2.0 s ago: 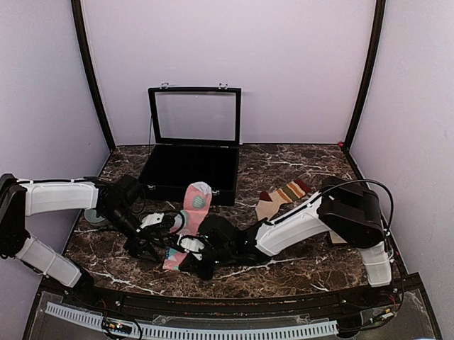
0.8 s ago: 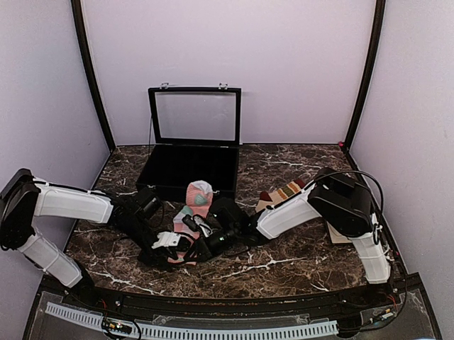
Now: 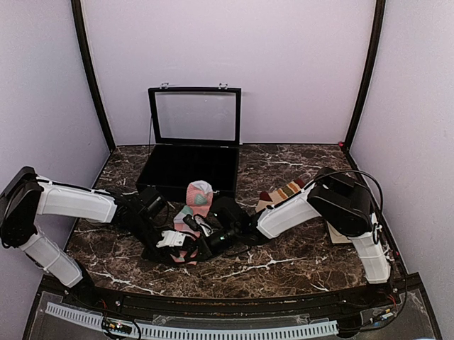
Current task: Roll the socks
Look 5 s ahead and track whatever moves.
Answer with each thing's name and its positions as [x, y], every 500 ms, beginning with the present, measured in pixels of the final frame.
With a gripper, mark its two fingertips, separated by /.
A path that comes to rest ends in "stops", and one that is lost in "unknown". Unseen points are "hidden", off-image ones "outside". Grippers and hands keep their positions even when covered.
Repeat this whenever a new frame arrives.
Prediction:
robot's left gripper: [179, 255]/[176, 265] [179, 258]/[178, 261] [179, 263]/[179, 265] [176, 265]/[175, 267] [176, 265]/[175, 266] [175, 264]/[174, 266] [175, 264]/[175, 265] [176, 259]/[173, 264] [169, 241]/[166, 252] [170, 247]/[167, 256] [179, 254]/[174, 267]
robot's right gripper: [187, 259]/[187, 259] [189, 257]/[193, 256] [220, 249]/[231, 244] [253, 192]/[277, 193] [208, 262]/[216, 245] [180, 277]/[181, 263] [182, 272]/[182, 262] [183, 267]/[183, 267] [186, 262]/[186, 262] stops

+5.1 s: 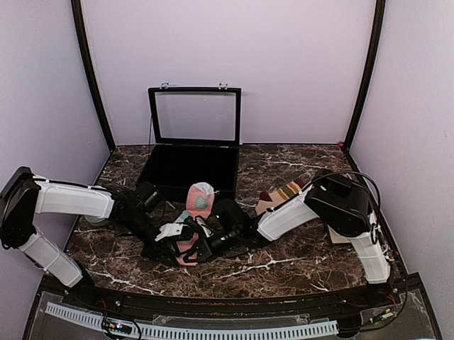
robot's left gripper: [179, 255]/[177, 264] [178, 258]/[178, 260] [181, 257]/[181, 259] [186, 257]/[185, 258] [186, 258]/[186, 260] [186, 259]/[185, 260] [184, 258]/[184, 259] [177, 245]/[173, 258] [170, 238]/[165, 251] [177, 245]/[172, 259] [182, 251]/[180, 258]
robot's right gripper: [187, 260]/[187, 260] [187, 260]/[187, 260] [198, 261]/[203, 259] [207, 278]/[210, 268] [190, 271]/[191, 260] [191, 267]/[191, 257] [192, 264]/[193, 256] [191, 258]/[191, 257] [191, 257]/[191, 257] stops

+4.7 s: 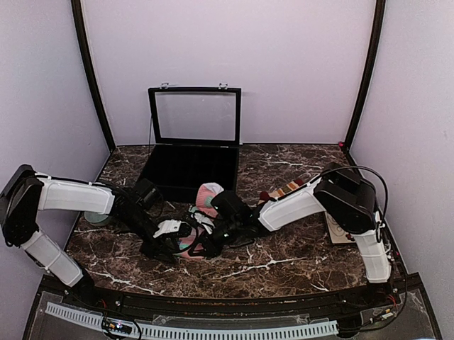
pink patterned sock: [201, 222] [201, 222] [201, 222] [207, 222] [214, 224] [214, 224] [214, 223] [215, 223] [217, 223] stops
robot's left gripper: [179, 250]/[175, 261] [184, 249]/[181, 258] [183, 254]/[183, 254] [185, 257]/[185, 257] [183, 255]/[183, 255] [183, 255]/[183, 255] [183, 255]/[183, 255] [183, 247]/[180, 254] [183, 229]/[179, 241] [194, 233]/[189, 244] [192, 243]/[191, 246]
robot's right gripper: [192, 254]/[192, 254] [192, 254]/[192, 254] [192, 254]/[192, 254] [198, 256]/[201, 253] [205, 256]/[208, 251] [207, 256]/[212, 248] [189, 257]/[193, 249] [195, 251]/[195, 251] [200, 250]/[200, 250] stops

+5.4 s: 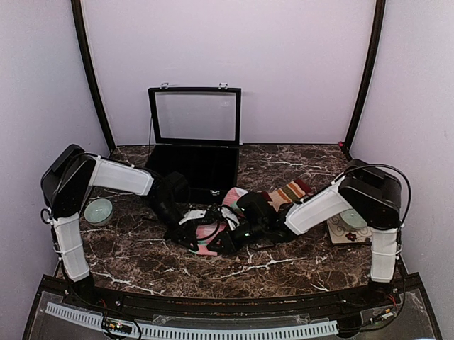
robot's left gripper: [196, 248]/[195, 249] [191, 255]/[191, 256] [189, 259]/[189, 260] [189, 260]/[189, 261] [189, 261]/[189, 261] [188, 261]/[189, 262] [175, 241]/[174, 253] [189, 241]/[181, 260] [199, 250]/[192, 265] [203, 245]/[196, 261] [201, 247]/[197, 257]
robot's right gripper: [208, 249]/[213, 246] [225, 244]/[243, 223] [232, 261]/[245, 236] [197, 270]/[198, 254] [199, 273]/[199, 261] [198, 263]/[198, 262] [201, 260]/[201, 259] [206, 256]/[207, 256] stops

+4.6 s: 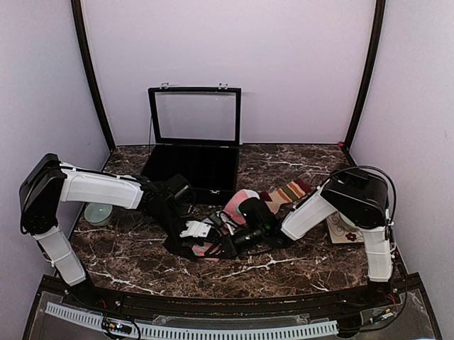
pink patterned sock: [223, 225] [223, 225] [223, 225] [223, 225] [224, 225] [223, 228] [219, 236] [218, 237] [216, 237] [216, 237] [213, 234]
robot's left gripper: [203, 245]/[196, 260] [201, 248]/[197, 256] [200, 245]/[192, 262] [201, 249]/[195, 261] [200, 253]/[199, 254] [199, 262]/[198, 263] [198, 269]/[198, 270] [197, 271]/[196, 271] [195, 270]/[195, 271] [195, 271]/[195, 271] [187, 254]/[183, 268]
robot's right gripper: [207, 255]/[207, 255] [207, 255]/[208, 255] [207, 255]/[208, 255] [207, 255]/[208, 255] [208, 255]/[209, 255] [230, 254]/[236, 248] [242, 237]/[264, 218] [230, 276]/[235, 255] [205, 284]/[204, 271] [205, 278]/[204, 268] [199, 267]/[199, 264]

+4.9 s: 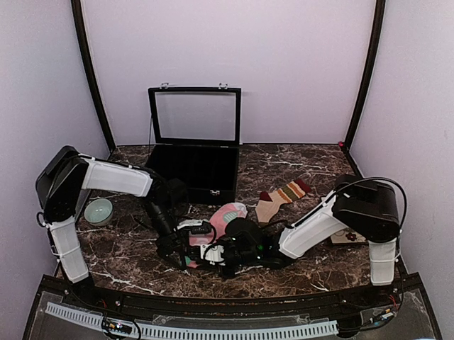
pink patterned sock: [214, 234] [211, 234] [211, 235] [211, 236] [211, 237] [211, 237] [213, 232] [215, 227] [217, 227] stops
robot's left gripper: [188, 255]/[184, 269] [179, 245]/[172, 267] [190, 250]/[183, 269] [192, 252]/[187, 269] [192, 251]/[186, 270] [190, 255]/[184, 273] [182, 229]/[181, 255] [191, 251]/[181, 274] [201, 248]/[192, 267] [202, 250]/[195, 264] [203, 248]/[195, 264]
robot's right gripper: [199, 268]/[199, 264] [202, 268]/[202, 267] [203, 265]/[203, 264] [201, 267]/[201, 267] [201, 269]/[201, 269] [201, 271]/[201, 271] [205, 259]/[205, 258] [205, 255]/[205, 255] stops

